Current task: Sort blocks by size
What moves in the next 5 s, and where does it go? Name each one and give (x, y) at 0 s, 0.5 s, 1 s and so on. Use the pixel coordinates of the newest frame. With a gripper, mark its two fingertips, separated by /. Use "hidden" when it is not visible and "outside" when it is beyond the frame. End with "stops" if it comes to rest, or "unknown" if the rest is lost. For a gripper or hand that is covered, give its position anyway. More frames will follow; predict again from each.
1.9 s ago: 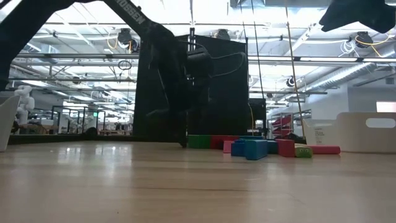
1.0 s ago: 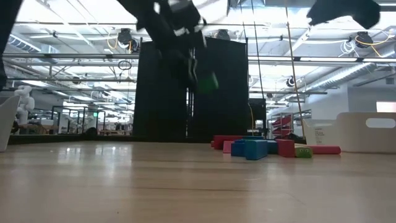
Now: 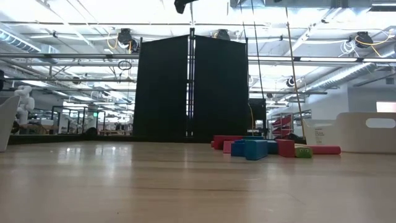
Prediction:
red arch block: (226, 142) (226, 142) (226, 142) (226, 142) (226, 142) (226, 142) (226, 142) (226, 142) (226, 142) (226, 142) (224, 133)
robot's left gripper: outside outside outside outside outside (197, 25)/(201, 15) (192, 30)/(197, 21) (192, 30)/(197, 20) (201, 71)/(204, 63) (223, 96)/(221, 90) (228, 125)/(223, 125)
robot's right gripper: outside outside outside outside outside outside (321, 79)/(330, 78) (315, 108)/(346, 106) (259, 64)/(278, 73) (266, 59)/(281, 72) (271, 56)/(286, 70)

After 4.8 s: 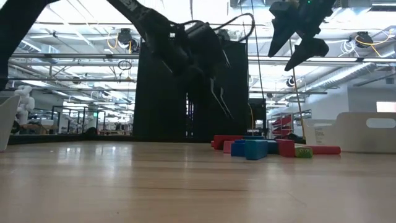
red arch block: (226, 142) (220, 120) (214, 98) (207, 76) hidden hidden hidden hidden hidden hidden hidden
robot's left gripper: (229, 111)/(224, 108) (223, 139)/(221, 140) (223, 137)/(223, 138) (220, 72)/(223, 70) outside outside outside outside outside stops
robot's right gripper: (271, 57)/(286, 70) (271, 56)/(286, 70) (271, 57)/(286, 70) (265, 52)/(279, 66) outside/(234, 6) outside outside outside outside outside outside

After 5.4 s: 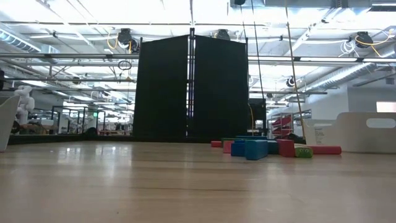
robot's left gripper: outside outside outside outside outside outside (222, 59)/(221, 50) (236, 108)/(233, 111) (228, 124)/(228, 127) (231, 133)/(230, 138) (227, 140)/(226, 142)
robot's right gripper: outside outside outside (240, 45)/(245, 48) (322, 82)/(331, 81) (310, 86)/(325, 85) (309, 86)/(326, 84) (309, 86)/(325, 84) (305, 86)/(321, 84) (300, 85)/(315, 84) (298, 85)/(314, 84)

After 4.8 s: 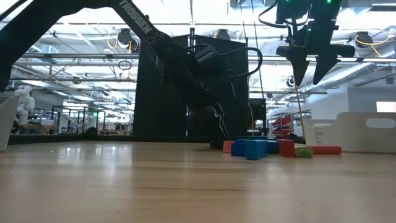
thin dark green block: (233, 142) (231, 142) (214, 104) (218, 55) (220, 48) (223, 46) (224, 45) (224, 45) (230, 55) (295, 91) hidden
robot's left gripper: (227, 138)/(226, 141) (223, 142)/(223, 143) (221, 100)/(223, 100) (218, 50)/(220, 49) (220, 44)/(223, 44) (224, 39)/(227, 38) (225, 38)/(227, 37) (226, 36)/(228, 35) (213, 46)/(221, 46) (207, 53)/(214, 55) (209, 66)/(218, 66)
robot's right gripper: (299, 85)/(315, 84) (290, 84)/(305, 85) (266, 74)/(279, 79) (230, 34)/(238, 50) (227, 29)/(234, 45) (229, 33)/(236, 47) (230, 36)/(234, 44) (232, 38)/(233, 40) (234, 43)/(235, 45) (298, 88)/(301, 88) (328, 88)/(333, 87)

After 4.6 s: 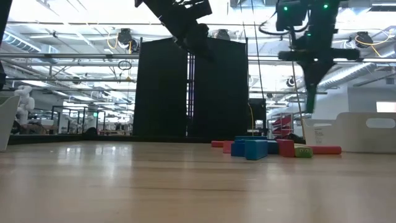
flat red block: (224, 144) (224, 144) (224, 144) (224, 144) (226, 144) (224, 144) (217, 144) (210, 145) (208, 145) (208, 144) (213, 99)
red triangular block: (230, 147) (230, 147) (230, 147) (230, 147) (230, 147) (227, 147) (220, 148) (213, 148) stops
light blue block: (251, 142) (251, 142) (251, 142) (251, 142) (252, 142) (256, 143) (262, 144) (269, 145) stops
long rounded red block: (324, 150) (324, 150) (324, 150) (324, 150) (324, 150) (325, 150) (328, 151) (331, 151) stops
robot's left gripper: (207, 53)/(214, 55) (211, 77)/(219, 77) (222, 125)/(222, 130) (223, 126)/(229, 126) (228, 133)/(233, 132) (230, 150)/(238, 146) (225, 139)/(233, 137) (215, 121)/(223, 120) (207, 141)/(211, 142) (206, 144)/(207, 144) (216, 88)/(218, 86)
robot's right gripper: (309, 89)/(312, 89) (325, 89)/(334, 86) (320, 90)/(337, 86) (316, 90)/(332, 86) (309, 89)/(324, 87) (307, 89)/(322, 87) (302, 89)/(316, 87) (301, 89)/(315, 87) (300, 89)/(314, 87) (299, 88)/(313, 87) (271, 80)/(283, 84)

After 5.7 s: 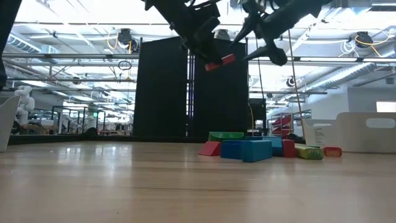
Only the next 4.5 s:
flat red block: (220, 63) (222, 61) (226, 65) (269, 80) (325, 94) hidden hidden hidden hidden hidden
robot's left gripper: (218, 58)/(220, 57) (219, 57)/(221, 56) (219, 56)/(221, 56) (202, 63)/(211, 65) (212, 66)/(224, 65) (259, 91)/(269, 91) (267, 120)/(279, 125) (249, 142)/(265, 142) (247, 157)/(264, 155) (236, 125)/(250, 121)
robot's right gripper: (232, 45)/(241, 60) (220, 52)/(227, 65) (224, 59)/(225, 62) (262, 80)/(264, 81) (323, 93)/(329, 92) (323, 97)/(340, 93) (324, 97)/(339, 93) (318, 97)/(332, 94) (310, 97)/(323, 95) (305, 97)/(318, 95)

